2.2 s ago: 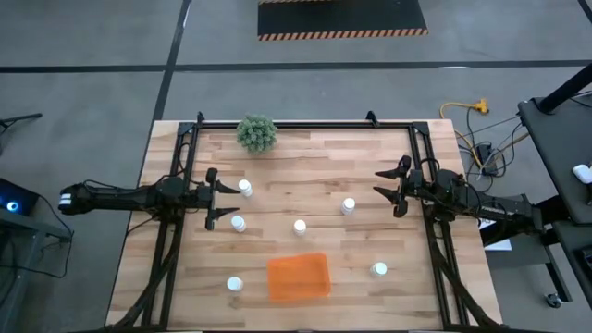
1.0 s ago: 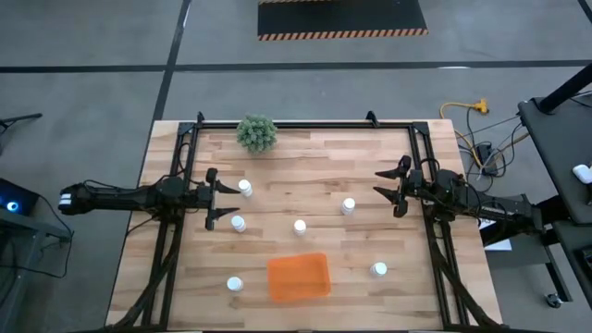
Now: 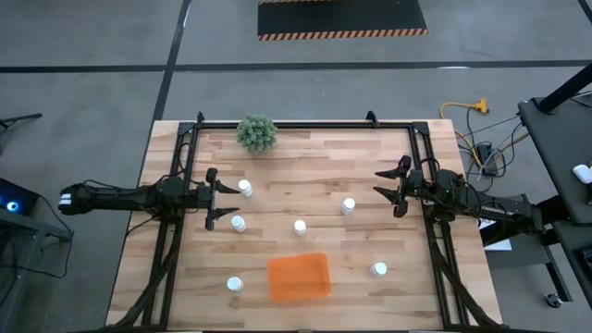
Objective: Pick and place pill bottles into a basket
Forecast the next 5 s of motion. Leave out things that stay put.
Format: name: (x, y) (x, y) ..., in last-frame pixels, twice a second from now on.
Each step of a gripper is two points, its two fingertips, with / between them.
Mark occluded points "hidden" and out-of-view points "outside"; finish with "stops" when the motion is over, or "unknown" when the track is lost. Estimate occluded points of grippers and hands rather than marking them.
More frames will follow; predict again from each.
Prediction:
robot's right gripper: (373, 186)/(374, 174) (373, 186)/(374, 174) (375, 183)/(376, 171) (386, 175)/(386, 163) (415, 177)/(410, 161) (401, 183)/(396, 167) (394, 187)/(390, 174) (397, 206)/(396, 196) (391, 249)/(391, 237) (385, 273)/(385, 258) (384, 273)/(384, 257)

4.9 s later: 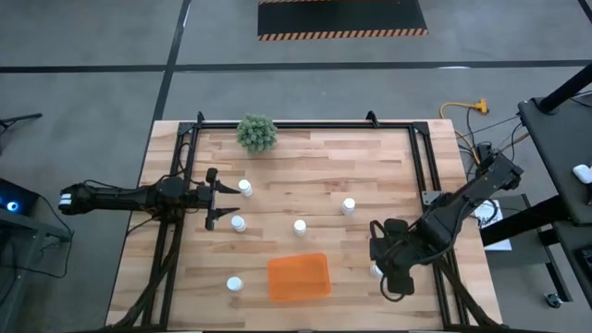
robot's right gripper: (385, 272)/(385, 256) (382, 276)/(381, 260) (378, 277)/(377, 262) (377, 278)/(376, 264) (378, 278)/(377, 263) (378, 277)/(378, 267) (384, 275)/(384, 266) (377, 272)/(377, 262) (356, 279)/(354, 269) (330, 285)/(327, 275) (322, 283)/(318, 273)

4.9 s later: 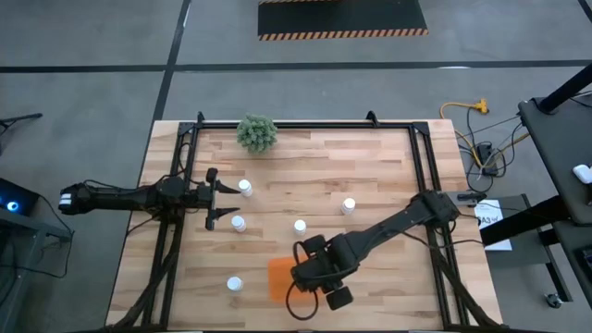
robot's right gripper: (323, 283)/(319, 273) (320, 287)/(316, 278) (319, 290)/(315, 281) (322, 291)/(316, 278) (323, 291)/(316, 277) (322, 288)/(316, 273) (316, 273)/(309, 259) (309, 257)/(303, 244) (305, 242)/(299, 229) (302, 232)/(297, 219) (301, 229)/(296, 216)

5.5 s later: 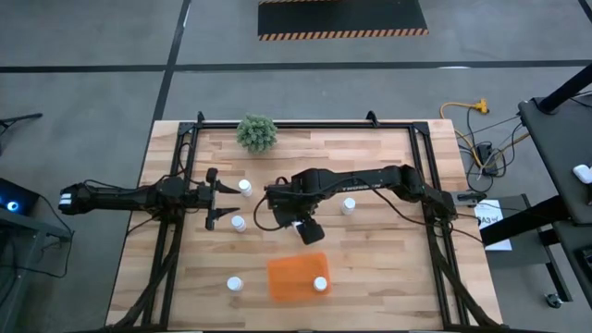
robot's right gripper: (300, 228)/(295, 216) (301, 229)/(296, 217) (299, 231)/(294, 218) (302, 233)/(297, 221) (300, 233)/(295, 221) (299, 233)/(295, 221) (301, 232)/(297, 222) (300, 231)/(297, 222) (299, 228)/(296, 219) (301, 226)/(298, 217) (312, 247)/(308, 237)

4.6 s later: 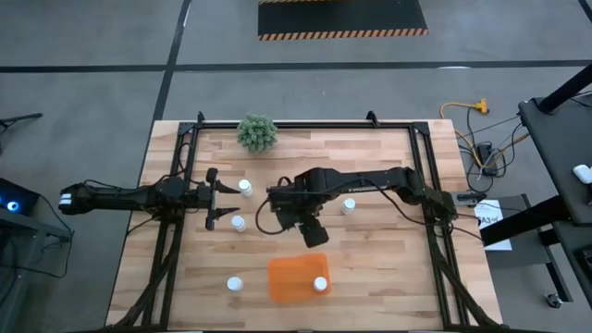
robot's right gripper: (304, 229)/(301, 219) (313, 252)/(309, 242) (314, 267)/(310, 257) (311, 278)/(306, 268) (307, 283)/(302, 273) (304, 289)/(299, 279) stops

